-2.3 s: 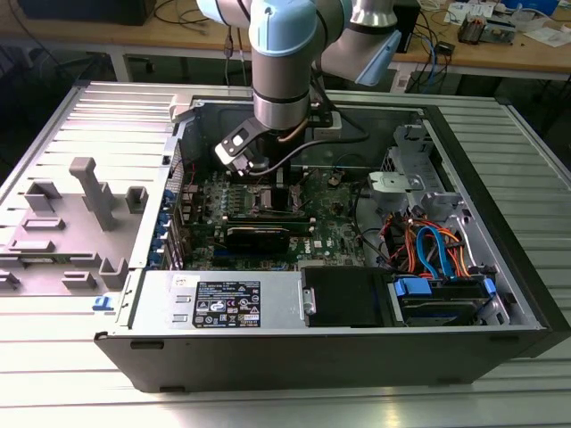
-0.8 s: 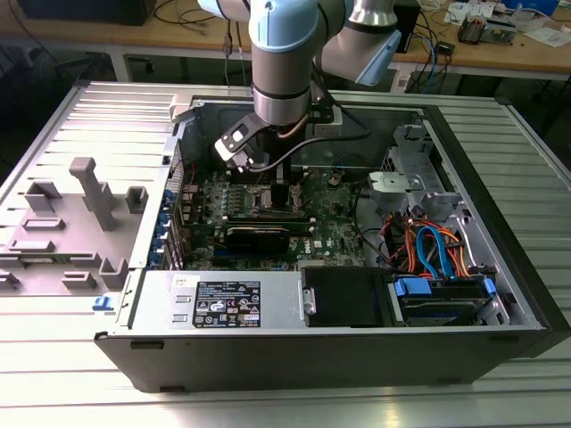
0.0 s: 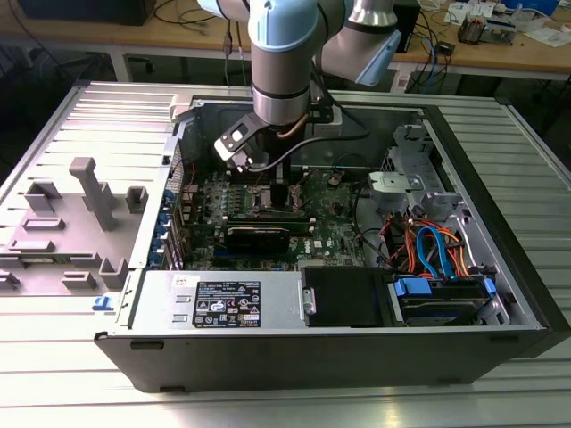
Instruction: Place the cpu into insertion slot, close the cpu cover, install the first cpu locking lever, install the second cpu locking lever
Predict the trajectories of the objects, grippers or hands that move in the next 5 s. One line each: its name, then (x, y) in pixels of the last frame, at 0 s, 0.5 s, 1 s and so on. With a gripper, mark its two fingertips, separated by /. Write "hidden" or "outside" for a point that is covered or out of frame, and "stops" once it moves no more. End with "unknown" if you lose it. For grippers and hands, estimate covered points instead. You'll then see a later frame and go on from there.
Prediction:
gripper: (278, 205)/(278, 184) (275, 203)/(275, 182) (271, 203)/(272, 181) (271, 199)/(272, 178) (268, 197)/(269, 176) (264, 197)/(266, 175) (262, 197)/(263, 175) stops

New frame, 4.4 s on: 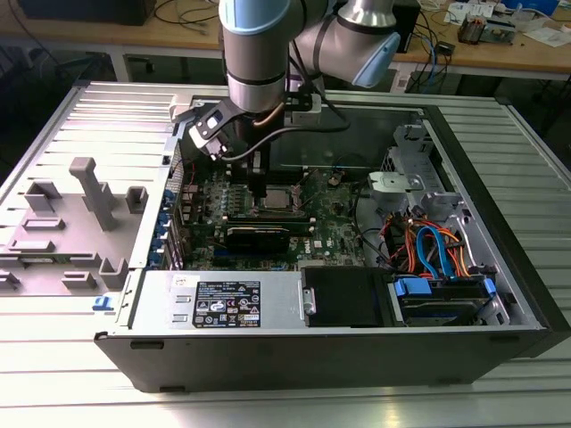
gripper: (260, 194)/(261, 173) (259, 194)/(261, 172) (257, 194)/(259, 172) (255, 194)/(256, 172) (252, 194)/(254, 172) (251, 194)/(253, 172) (250, 194)/(252, 172) (255, 194)/(256, 173) (264, 195)/(265, 173) (274, 196)/(275, 174) (276, 196)/(277, 174)

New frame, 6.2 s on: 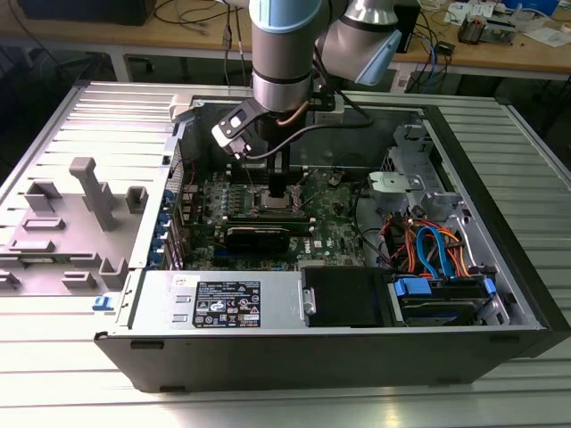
gripper: (277, 197)/(278, 173) (277, 192)/(277, 183) (277, 188)/(277, 187) (277, 188)/(277, 188) (277, 188)/(277, 188) (277, 187)/(277, 187) (277, 184)/(277, 184) (278, 180)/(278, 180) (281, 180)/(281, 180) (285, 180)/(285, 180) (286, 177)/(286, 177)

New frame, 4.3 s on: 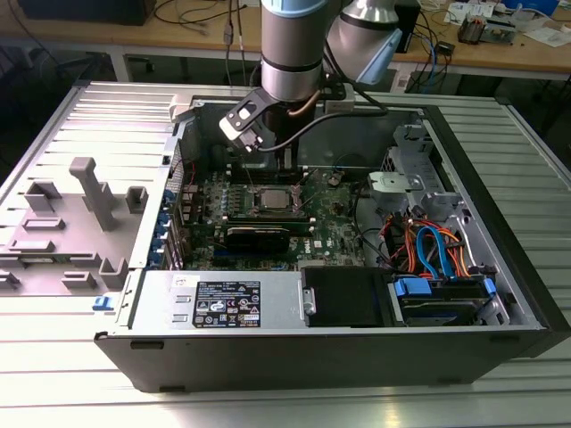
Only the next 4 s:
gripper: (284, 181)/(284, 180) (285, 178)/(285, 178) (288, 177)/(288, 177) (294, 177)/(294, 177) (299, 176)/(299, 176) (303, 175)/(303, 175) (307, 173)/(307, 173) stops

